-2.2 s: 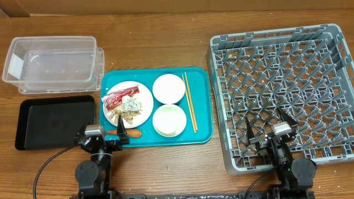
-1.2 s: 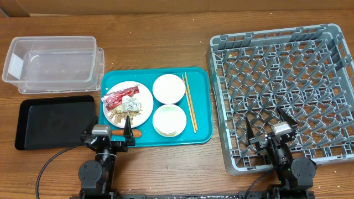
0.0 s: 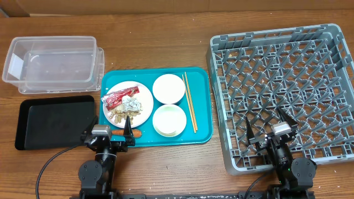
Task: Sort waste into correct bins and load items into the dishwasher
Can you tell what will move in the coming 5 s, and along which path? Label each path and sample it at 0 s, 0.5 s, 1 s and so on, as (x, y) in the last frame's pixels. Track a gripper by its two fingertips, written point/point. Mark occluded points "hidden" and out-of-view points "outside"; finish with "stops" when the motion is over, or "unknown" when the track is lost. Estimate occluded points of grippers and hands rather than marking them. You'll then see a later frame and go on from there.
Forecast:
crumpled white napkin: (131, 104) (131, 104) (131, 104) (131, 104) (131, 104) (130, 104) (128, 102) hidden (72, 73) hidden hidden
robot's left gripper: (99, 117)/(128, 117) (99, 117)/(128, 117) (94, 124)/(124, 123) (90, 112)/(121, 109) (100, 105)/(128, 102) (121, 105)/(131, 103) (124, 94)/(124, 94) (87, 62)/(87, 62) (59, 67)/(71, 62) (99, 75)/(118, 74) (116, 90)/(132, 92)
robot's right gripper: (247, 117)/(277, 108) (252, 114)/(282, 109) (259, 110)/(289, 109) (257, 100)/(286, 102) (254, 101)/(283, 104) stops

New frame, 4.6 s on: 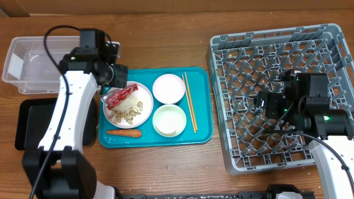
red foil wrapper: (119, 96) (119, 97) (116, 100) (109, 85) (93, 71) (79, 69) hidden (82, 70) stops
white cup: (169, 120) (169, 120) (169, 120) (169, 120) (169, 120) (169, 120) (169, 120) (169, 120) (170, 120) (168, 101) (186, 86)
robot's left gripper: (107, 78)/(125, 79) (117, 91)/(133, 93) (125, 91)/(126, 91) (119, 83)/(119, 83) (86, 43)/(86, 43) (62, 49)/(77, 47) (99, 66)/(117, 66) (135, 100)/(153, 101) (159, 124)/(170, 126) (159, 113)/(159, 113) (179, 86)/(179, 86)
robot's right gripper: (255, 101)/(283, 104) (255, 101)/(283, 104) (255, 101)/(283, 104) (255, 101)/(283, 104) (255, 101)/(283, 104) (255, 101)/(283, 104) (255, 101)/(283, 104) (255, 101)/(283, 104) (255, 101)/(283, 105) (259, 100)/(288, 104) (238, 87)/(260, 82)

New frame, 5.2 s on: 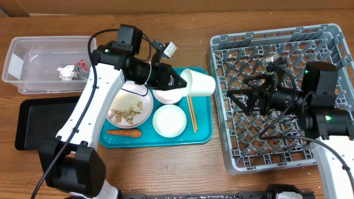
white cup: (198, 83) (212, 86) (222, 90) (223, 88) (222, 87) (223, 84) (249, 83) (315, 103) (325, 122) (319, 126) (318, 124)
robot's left gripper: (186, 84)/(186, 84) (201, 84)/(201, 84) (212, 88)/(212, 88) (213, 86)/(213, 86) (213, 86)/(213, 86) (210, 86)/(212, 87) (159, 95)/(168, 95) (132, 87)/(141, 87) (132, 87)/(141, 87) (128, 89)/(144, 89) (120, 93)/(140, 91)
robot's right gripper: (228, 93)/(243, 81) (227, 100)/(234, 81) (227, 102)/(229, 82) (229, 101)/(228, 85) (228, 99)/(228, 86) (227, 95)/(230, 84) (246, 89)/(259, 90) (320, 102)/(336, 115) (327, 115)/(340, 130) (318, 111)/(336, 132) (278, 78)/(298, 88)

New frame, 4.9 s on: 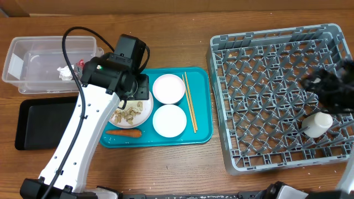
white bowl: (169, 121) (169, 121) (170, 121) (173, 122) (221, 63) hidden hidden hidden hidden hidden (295, 59)
robot's left gripper: (123, 92)/(143, 91) (109, 95)/(130, 89) (100, 95)/(122, 88) stops
robot's right gripper: (298, 82)/(316, 97) (206, 93)/(226, 89) (180, 119)/(192, 116) (186, 122)/(186, 121) (238, 61)/(238, 61) (336, 44)/(336, 44) (336, 65)/(336, 65) (294, 74)/(320, 77) (234, 46)/(263, 47) (176, 85)/(195, 81) (178, 89)/(180, 88)

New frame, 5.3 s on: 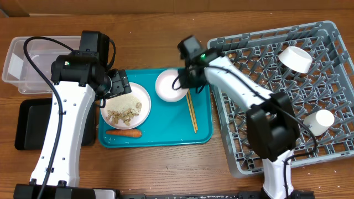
pale pink bowl: (171, 85) hidden (308, 49) (284, 57) (265, 62) (252, 66) hidden (249, 72) stops
robot's right gripper: (189, 82)/(189, 82) (296, 31)/(296, 31) (313, 61)/(313, 61) (296, 72)/(297, 72) (266, 83)/(277, 85) (244, 79)/(264, 82) (196, 95)/(213, 91) (172, 116)/(187, 109) (175, 114)/(190, 108) (178, 115)/(191, 110) (186, 115)/(189, 114)

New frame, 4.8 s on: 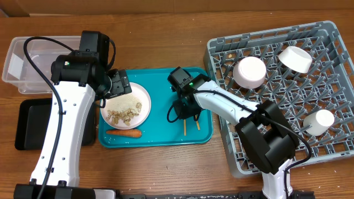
wooden chopstick: (184, 106) (188, 110) (207, 93) (233, 106) (235, 114) hidden hidden hidden hidden hidden hidden
wooden chopstick: (191, 101) (191, 101) (191, 101) (191, 101) (191, 101) (191, 101) (191, 101) (192, 101) (197, 101) (213, 96) (233, 108)
robot's right gripper: (184, 114)/(188, 112) (191, 118)/(191, 117) (207, 96)/(208, 96) (236, 112)/(236, 112) (231, 118)/(240, 117) (199, 82)/(213, 80) (191, 101)/(203, 98) (194, 107)/(201, 105) (199, 113)/(199, 113) (222, 91)/(222, 91) (234, 111)/(234, 111)

